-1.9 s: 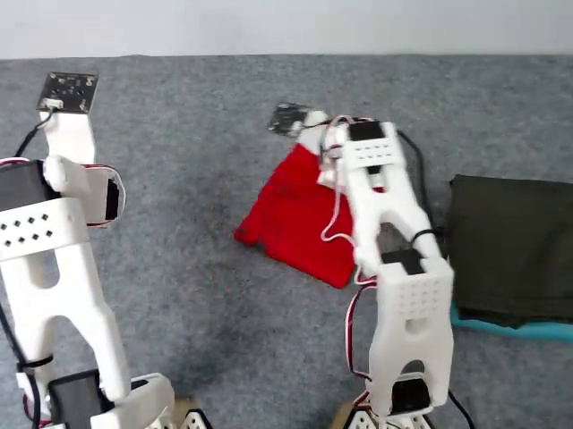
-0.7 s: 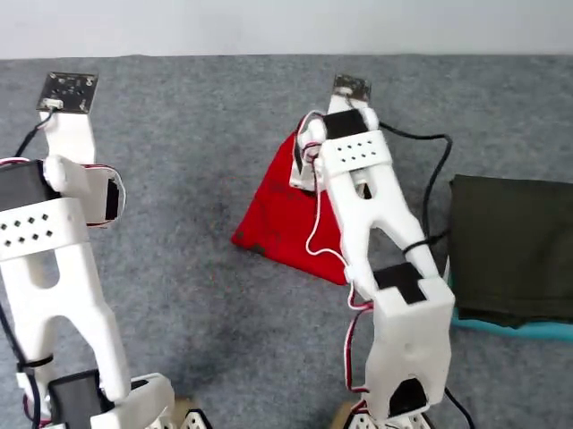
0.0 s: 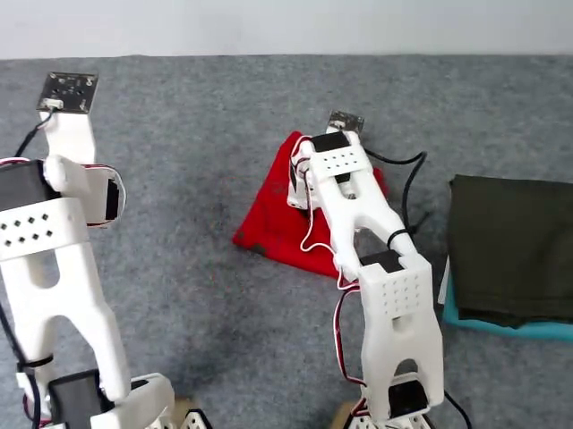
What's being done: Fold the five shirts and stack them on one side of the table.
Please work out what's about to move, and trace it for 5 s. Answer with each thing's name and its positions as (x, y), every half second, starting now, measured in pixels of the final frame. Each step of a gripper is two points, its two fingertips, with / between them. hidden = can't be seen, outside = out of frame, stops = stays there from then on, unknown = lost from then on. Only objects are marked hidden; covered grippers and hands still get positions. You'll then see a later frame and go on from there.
red folded shirt: (313, 210) (327, 218) (385, 223) (462, 220) (514, 223) (528, 229) (528, 236) (521, 239) stops
right gripper: (318, 210)/(342, 211) (331, 211)/(341, 210) (384, 205)/(394, 202) (463, 202)/(473, 198) (520, 206)/(530, 203) (541, 211)/(552, 208) (536, 206)/(554, 204) (495, 194)/(512, 191) (501, 185)/(513, 183) (549, 207)/(560, 206) (529, 205)/(540, 203)

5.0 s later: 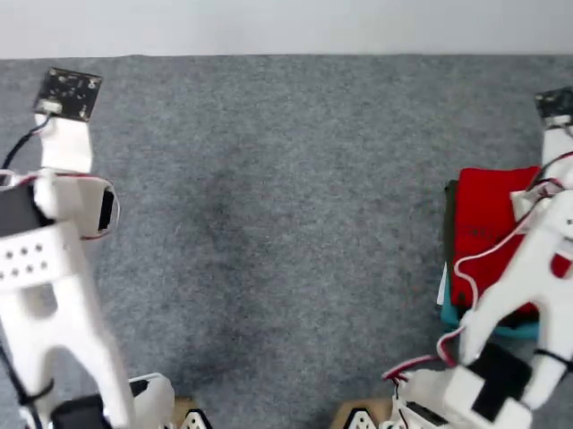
left gripper: (88, 205)/(98, 206) (88, 234)/(98, 235) (116, 253)/(127, 254) (134, 276)/(144, 277) (150, 299)/(160, 300) (151, 300)/(160, 301) stops
right gripper: (529, 205)/(540, 203) (453, 206)/(464, 204) (387, 225)/(398, 226) (374, 262)/(384, 262) (364, 300)/(373, 299) (356, 313)/(366, 310) (371, 322)/(381, 321) (376, 321)/(386, 321) stops

